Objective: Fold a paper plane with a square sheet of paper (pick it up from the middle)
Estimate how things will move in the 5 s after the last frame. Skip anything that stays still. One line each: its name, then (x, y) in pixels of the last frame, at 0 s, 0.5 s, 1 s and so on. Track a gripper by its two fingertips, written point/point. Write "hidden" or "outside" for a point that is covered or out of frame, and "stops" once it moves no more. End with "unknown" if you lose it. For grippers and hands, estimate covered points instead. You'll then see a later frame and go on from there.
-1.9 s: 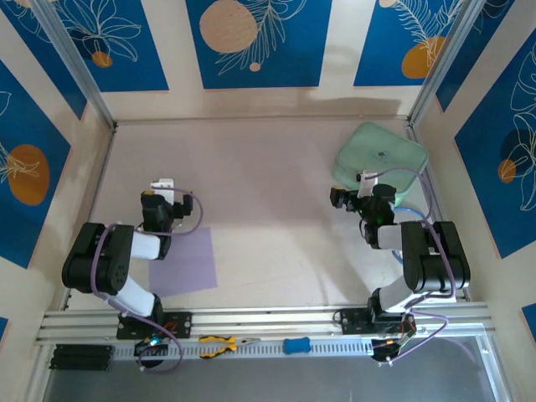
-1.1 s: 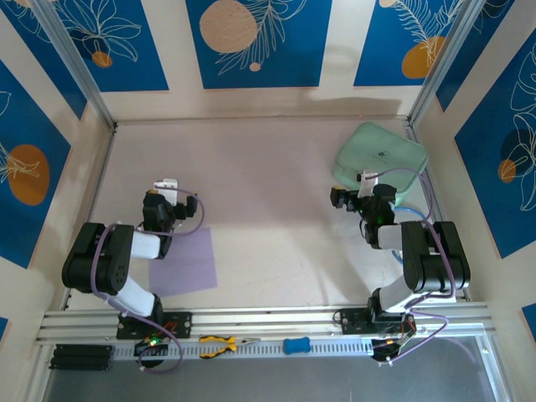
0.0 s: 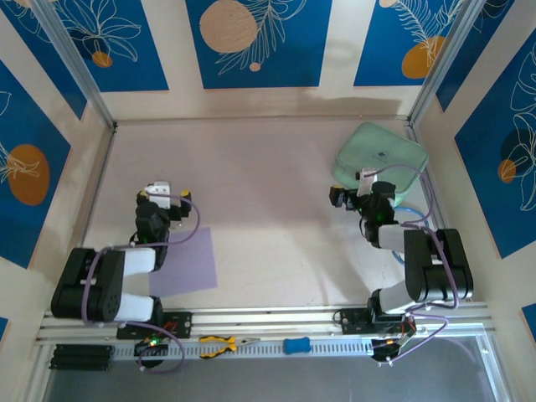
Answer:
purple square paper: (182, 262) (182, 262) (182, 262) (182, 262) (194, 260) (229, 255) (231, 255) (231, 255) (232, 254) (237, 251) (240, 249)
robot's left gripper: (152, 191)/(182, 191) (136, 186)/(164, 174) (166, 245)/(191, 230) (176, 256)/(201, 242) (194, 256)/(219, 246) (228, 250)/(254, 246) (214, 233)/(243, 234) (211, 245)/(240, 251) (215, 246)/(242, 253) (224, 245)/(249, 249) (217, 233)/(245, 235)
robot's right gripper: (336, 187)/(363, 185) (336, 171)/(359, 174) (287, 216)/(306, 218) (284, 221)/(306, 224) (286, 223)/(308, 228) (291, 225)/(314, 231) (296, 227)/(319, 234) (288, 224)/(311, 235) (285, 226)/(309, 236) (314, 217)/(334, 232) (313, 223)/(332, 236)

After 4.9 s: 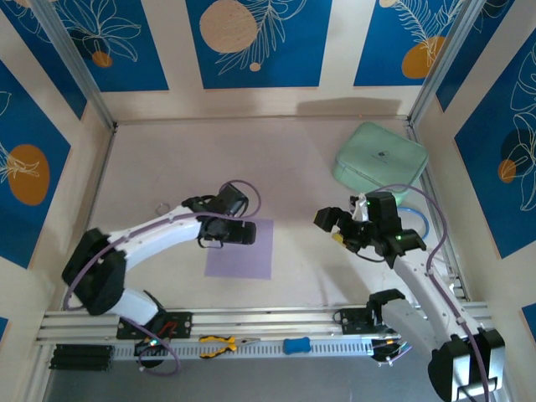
robot's left gripper: (221, 235)/(248, 237) (196, 239)/(226, 242) (204, 244)/(232, 249) (223, 244)/(249, 247) (225, 245)/(252, 248) (225, 245)/(252, 248) (226, 246)/(252, 248) (228, 246)/(252, 248) (225, 241)/(254, 244) (225, 246)/(254, 249) (226, 248)/(254, 251)
robot's right gripper: (315, 221)/(333, 235) (306, 229)/(325, 241) (301, 230)/(323, 240) (304, 228)/(326, 241) (301, 226)/(324, 239) stops

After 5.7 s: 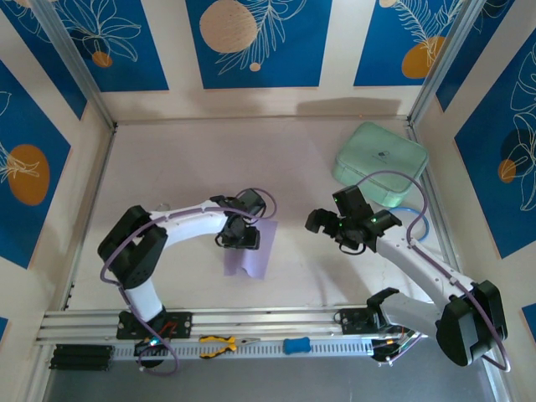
purple square paper: (249, 247) (266, 239) (284, 230) (285, 229) (279, 233) (273, 234) (267, 237) stops
robot's left gripper: (238, 245)/(253, 247) (265, 235)/(276, 235) (278, 231)/(286, 228) (277, 231)/(285, 227) (266, 237)/(279, 233) (256, 234)/(269, 232) (252, 237)/(264, 235) stops
robot's right gripper: (313, 225)/(340, 236) (315, 217)/(337, 229) (308, 217)/(327, 228) (304, 219)/(322, 230) (301, 221)/(319, 232) (299, 223)/(317, 234) (294, 226)/(313, 237) stops

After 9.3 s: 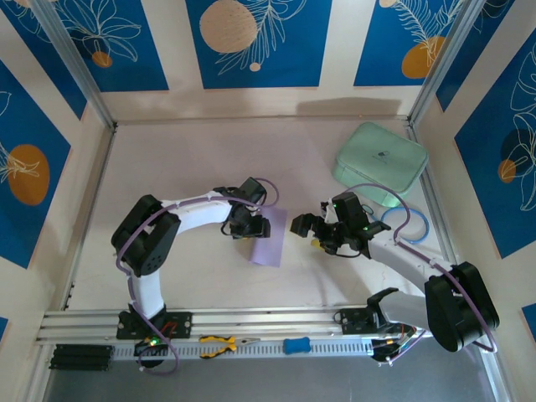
robot's left gripper: (247, 237)/(264, 236) (247, 237)/(263, 236) (247, 237)/(264, 236) (247, 237)/(264, 236) (247, 237)/(264, 236) (247, 237)/(264, 236) (248, 237)/(264, 236) (247, 226)/(266, 225) (271, 220)/(272, 220) (271, 228)/(271, 228) (265, 236)/(265, 236)
robot's right gripper: (292, 230)/(312, 242) (292, 230)/(312, 242) (291, 231)/(311, 243) (290, 236)/(295, 238) (277, 236)/(277, 236) (275, 236)/(276, 236) (275, 239)/(275, 239) (282, 235)/(282, 235) stops

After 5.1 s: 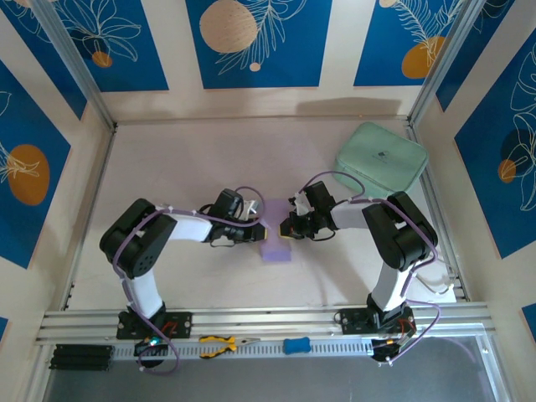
robot's left gripper: (265, 236)/(265, 236) (267, 234)/(267, 234) (263, 244)/(264, 244) (267, 244)/(268, 244) (261, 253)/(261, 253) (265, 249)/(266, 249) (261, 263)/(261, 263) (262, 239)/(262, 239) (268, 226)/(269, 226) (267, 229)/(267, 229) (266, 222)/(267, 222)

